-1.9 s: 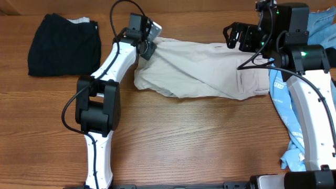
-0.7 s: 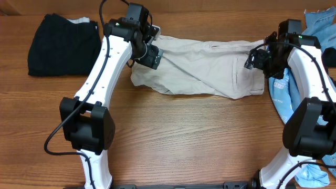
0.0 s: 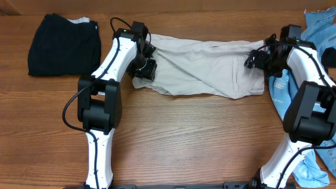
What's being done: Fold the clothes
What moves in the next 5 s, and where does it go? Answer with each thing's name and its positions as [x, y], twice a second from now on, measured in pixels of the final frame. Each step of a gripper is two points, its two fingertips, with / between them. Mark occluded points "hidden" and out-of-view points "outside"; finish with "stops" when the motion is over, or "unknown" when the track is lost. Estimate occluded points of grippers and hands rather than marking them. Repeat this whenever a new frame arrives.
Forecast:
beige shorts: [198, 67] [198, 67] [195, 67] [196, 66] [184, 64] [169, 64] [161, 65] [159, 64] [160, 62] [156, 64] [151, 66]
robot's left gripper: [143, 77]/[154, 79] [144, 76]/[147, 77] [145, 67]/[145, 67] [144, 70]/[144, 70] [146, 71]/[146, 71] [146, 70]/[146, 70] [122, 54]/[122, 54] [123, 45]/[123, 45] [145, 47]/[158, 49] [153, 54]/[153, 54] [132, 59]/[132, 59]
robot's right gripper: [245, 64]/[265, 71] [245, 68]/[262, 75] [241, 72]/[253, 79] [245, 73]/[246, 74] [218, 59]/[219, 59] [167, 58]/[168, 58] [163, 58]/[167, 58] [172, 50]/[190, 50] [218, 49]/[239, 57] stops

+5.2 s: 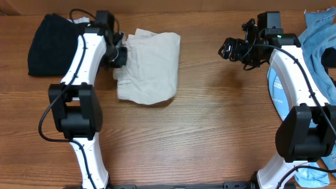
beige shorts: [149, 67] [151, 66] [154, 64] [153, 53] [120, 31] [65, 13] [56, 13] [73, 35] [73, 45] [73, 53] [71, 54]
folded black garment: [65, 47] [65, 47] [65, 47] [65, 47] [65, 47] [65, 47] [68, 49] [72, 54] [73, 57] [73, 60] [71, 61]
robot's left gripper: [120, 65]/[121, 65] [107, 59]/[129, 59] [122, 62]/[141, 63] [143, 61]/[144, 60] [119, 1]/outside [20, 3]/[21, 2] [35, 7]/[35, 5] [55, 68]/[55, 48] [32, 48]/[50, 28] [60, 46]/[78, 45] [52, 60]/[76, 55]
robot's right gripper: [219, 52]/[240, 58] [219, 52]/[240, 58] [219, 54]/[240, 59] [219, 54]/[240, 60] [219, 56]/[240, 61] stops

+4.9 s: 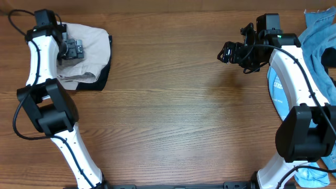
robot's left gripper: [56, 58]/[80, 55] [36, 49]/[62, 42] [84, 7]/[116, 10] [90, 7]/[122, 11] [90, 7]/[122, 11] [90, 7]/[122, 10] [90, 7]/[122, 10] [90, 8]/[122, 11] [80, 25]/[115, 34] [84, 98]/[116, 104] [88, 103]/[119, 109]
robot's right gripper: [218, 57]/[239, 64] [223, 40]/[246, 45] outside [252, 5]/[285, 6] [246, 67]/[278, 60] [232, 109]/[258, 102] [230, 111]/[255, 104] stops

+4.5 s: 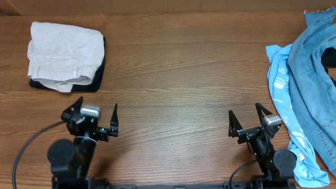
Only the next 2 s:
robot's left gripper: [84, 98]/[116, 104] [88, 103]/[119, 109] [94, 109]/[122, 114] stops

